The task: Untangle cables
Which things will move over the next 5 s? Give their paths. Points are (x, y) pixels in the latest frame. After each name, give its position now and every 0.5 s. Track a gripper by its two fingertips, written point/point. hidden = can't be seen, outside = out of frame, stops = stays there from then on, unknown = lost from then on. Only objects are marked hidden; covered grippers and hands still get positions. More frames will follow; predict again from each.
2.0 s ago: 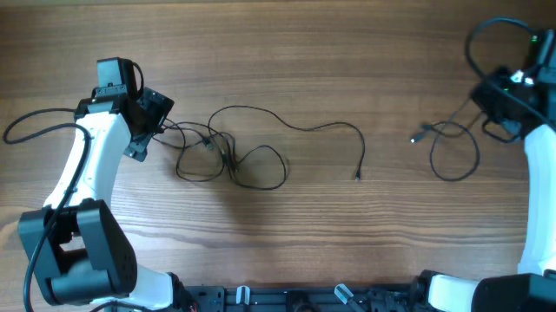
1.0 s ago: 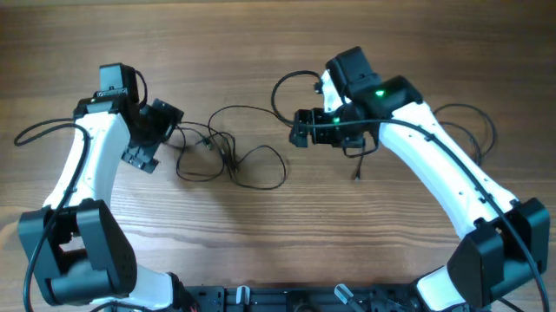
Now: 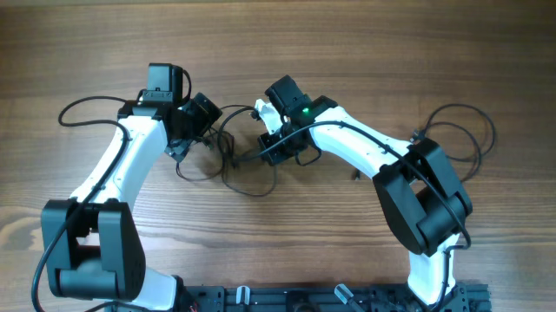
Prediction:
thin black cable with small plugs: (280, 146) (292, 138) (332, 111) (370, 87) (386, 88) (413, 87) (439, 87) (426, 85) (384, 67) (380, 92) (380, 124)
kinked black USB cable: (208, 151) (220, 152) (237, 146) (260, 128) (268, 123) (258, 120) (248, 117) stops
robot's left gripper: (190, 146)/(216, 115) (186, 151)/(213, 122) (177, 131)/(206, 100) (243, 121)/(280, 116) (284, 85)/(310, 105) (312, 94)/(317, 101) (204, 114)/(204, 114) (232, 116)/(235, 115) (234, 113)/(237, 112) (234, 112)/(237, 111) (230, 111)/(241, 108)
robot's right gripper: (262, 158)/(263, 157) (259, 130)/(260, 130) (326, 68)/(326, 68) (400, 1)/(400, 1) (398, 4)/(398, 4) (390, 3)/(390, 3) (498, 4)/(498, 4) (430, 44)/(430, 44) outside (419, 45)/(419, 45) (369, 115)/(400, 136)

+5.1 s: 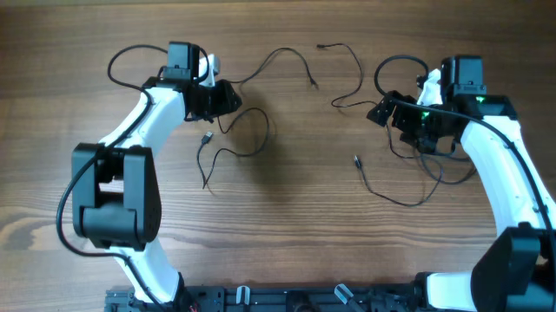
kinked black USB cable: (247, 117) (247, 117) (247, 117) (247, 117) (247, 117) (250, 106) (261, 103) (275, 124) (276, 125) (284, 119) (332, 108)
robot's left gripper: (229, 107)/(242, 103) (203, 109)/(233, 100) (195, 129)/(230, 117) (201, 128)/(239, 117) (101, 108)/(132, 74) stops
robot's right gripper: (370, 116)/(401, 136) (346, 120)/(379, 132) (330, 130)/(365, 137) (328, 118)/(363, 123) (262, 120)/(283, 115) (260, 127)/(261, 127) (269, 106)/(269, 106) (282, 157)/(304, 146) (244, 180)/(265, 150) (233, 81)/(234, 80) (421, 14)/(422, 14)

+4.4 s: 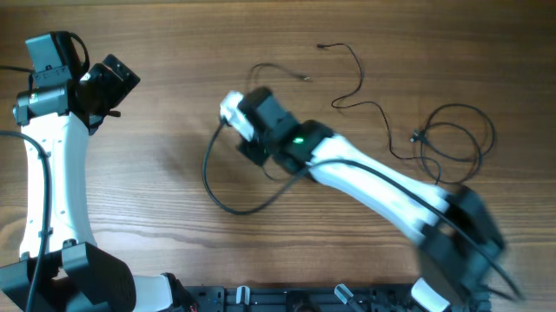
kinked black USB cable: (275, 121) (322, 110) (370, 99) (362, 105) (356, 110) stops
robot's left gripper: (100, 109)/(130, 75) (100, 109)/(130, 75) (100, 109)/(130, 75) (100, 109)/(130, 75) (100, 109)/(130, 75) (100, 109)/(130, 76) (100, 109)/(130, 75) (109, 101)/(142, 69) (203, 112)/(246, 98) (235, 110)/(275, 104) (216, 151)/(252, 151)
robot's right gripper: (244, 133)/(244, 132) outside (363, 89)/(372, 91) (364, 90)/(403, 97) stops

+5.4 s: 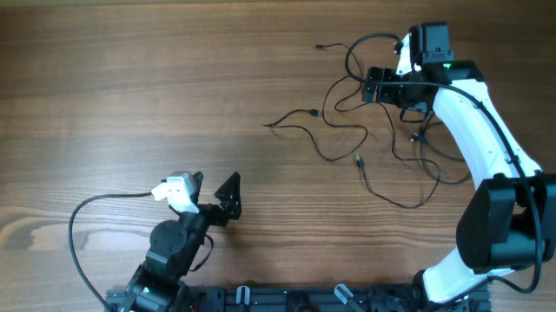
robot's left gripper: (202, 172)/(237, 173) (180, 169)/(216, 168) stops
robot's right gripper: (364, 89)/(403, 97) (364, 90)/(403, 97) (364, 90)/(403, 97) (364, 90)/(403, 97) (380, 66)/(424, 74) (426, 63)/(480, 75) (412, 64)/(459, 70) (394, 137)/(443, 122) (390, 165)/(433, 156) (399, 162)/(443, 157) (399, 162)/(443, 157)

